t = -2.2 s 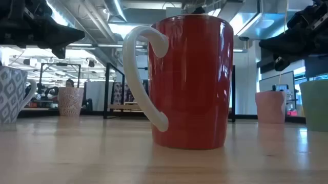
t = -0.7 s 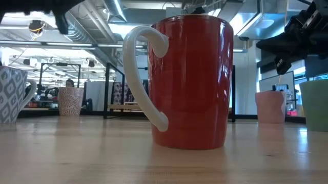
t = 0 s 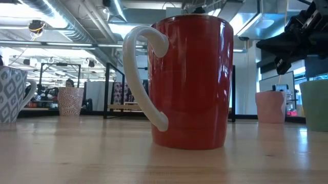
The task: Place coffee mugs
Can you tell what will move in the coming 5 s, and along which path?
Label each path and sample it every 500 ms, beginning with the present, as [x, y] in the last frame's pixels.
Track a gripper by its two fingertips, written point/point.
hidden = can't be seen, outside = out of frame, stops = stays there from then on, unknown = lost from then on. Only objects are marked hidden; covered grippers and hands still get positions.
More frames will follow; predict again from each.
robot's left gripper: outside [169, 18]/[174, 12] [182, 44]/[188, 39] [179, 74]/[184, 70] [176, 80]/[182, 78] [174, 85]/[179, 83] [173, 93]/[176, 91] [175, 92]/[176, 92] [179, 70]/[179, 70] [162, 60]/[162, 60] [140, 69]/[140, 69]

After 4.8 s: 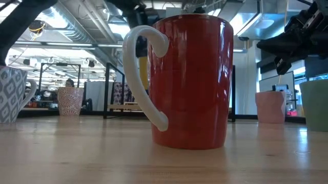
yellow mug with white handle: [151, 73] [139, 85] [136, 89] [136, 89] [135, 90] stops
robot's left gripper: [146, 67]/[147, 67] [133, 78]/[134, 78] [133, 81]/[133, 81] [133, 81]/[134, 81] [132, 82]/[133, 82] [130, 82]/[132, 82] [131, 72]/[133, 73] [151, 39]/[153, 37] [167, 19]/[167, 14] [167, 11]/[166, 5] [178, 7]/outside
robot's right gripper: [259, 46]/[259, 46] [257, 47]/[257, 47] [257, 46]/[257, 46] [257, 45]/[257, 46] [259, 44]/[259, 45] [259, 44]/[259, 44] [259, 44]/[259, 44] [258, 40]/[256, 46] [251, 14]/[245, 29] [217, 18]/[215, 34] [232, 23]/[228, 38]

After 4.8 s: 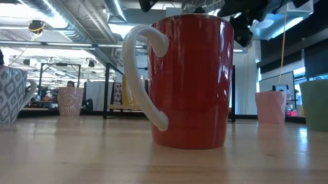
red mug with white handle: [182, 82] [182, 82] [182, 82] [182, 82] [182, 82] [184, 61] [182, 37] [168, 57] [162, 79] [157, 89] [157, 90]
robot's left gripper: outside [177, 3]/outside [192, 31]/[192, 19] [196, 50]/[195, 42] [196, 75]/[195, 72] [193, 57]/[193, 56] [181, 28]/[181, 27] [163, 53]/[164, 53] [156, 76]/[156, 76] [154, 82]/[154, 82] [153, 83]/[154, 83]
robot's right gripper: [219, 16]/[216, 32] [245, 21]/[238, 37] [242, 22]/[237, 37] [244, 26]/[240, 42] [245, 30]/[240, 44] [241, 33]/[237, 45] [231, 42]/[231, 51] [222, 56]/[227, 61] [218, 60]/[222, 64] stops

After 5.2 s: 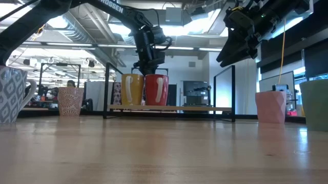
robot's left gripper: [152, 83]/[153, 83] [151, 80]/[153, 81] [164, 63]/[167, 63] [183, 47]/[185, 44] [209, 32]/[212, 28] [220, 33]/[223, 29] [193, 20]/[194, 16] [133, 18]/[133, 12] [112, 4]/outside [126, 25]/[125, 15] [132, 39]/[132, 31]
robot's right gripper: [217, 61]/[220, 65] [217, 60]/[220, 65] [218, 61]/[222, 66] [244, 40]/[245, 46] [300, 42]/[297, 50] [302, 49]/[302, 55] [282, 47]/[280, 53] [276, 45]/[274, 51] [261, 33]/[259, 41] [280, 36]/[276, 46] outside/[327, 76]

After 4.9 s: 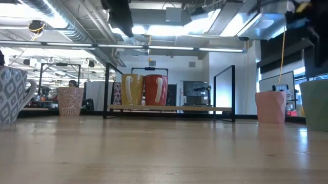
green faceted mug: [324, 105] [324, 105] [324, 105] [319, 101] [294, 104] [275, 103] [241, 103] [229, 103] stops
robot's left gripper: [132, 37]/[131, 29] [136, 39]/[136, 31] [138, 38]/[137, 30] [138, 38]/[137, 31] [138, 38]/[137, 31] [139, 38]/[137, 31] [139, 38]/[137, 31] [140, 37]/[139, 30] [140, 36]/[139, 28] [149, 31]/[150, 22] [169, 36]/[174, 25]
robot's right gripper: [321, 65]/[319, 68] [313, 81]/[314, 82] [318, 92]/[316, 92] [312, 93]/[312, 93] [286, 85]/[286, 85] [267, 84]/[267, 84] [235, 84]/[235, 84] [223, 84]/[223, 84] [223, 81]/[222, 83] [239, 42]/[237, 49] [261, 34]/[254, 43]

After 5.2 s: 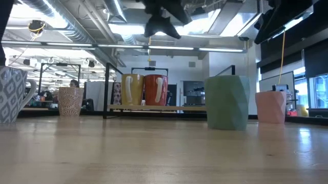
green faceted mug: [227, 103] [227, 103] [227, 103] [227, 103] [227, 103] [227, 103] [227, 103] [224, 101] [210, 90] [196, 79] [185, 71]
robot's left gripper: [180, 37]/[187, 23] [196, 26]/[204, 12] [203, 30]/[212, 16] [209, 34]/[219, 22] [206, 43]/[215, 34] [213, 76]/[223, 71] [211, 94]/[221, 91] [218, 92]/[221, 91] [214, 83]/[215, 83] [194, 44]/[195, 44] [179, 63]/[180, 63]
robot's right gripper: [267, 32]/[258, 41] [275, 23]/[265, 32] [282, 20]/[273, 29] [284, 23]/[276, 33] [283, 24]/[275, 33] [281, 25]/[274, 34] [280, 26]/[273, 34] [279, 26]/[273, 34] [279, 26]/[273, 34] [278, 26]/[272, 34] [272, 28]/[268, 35]

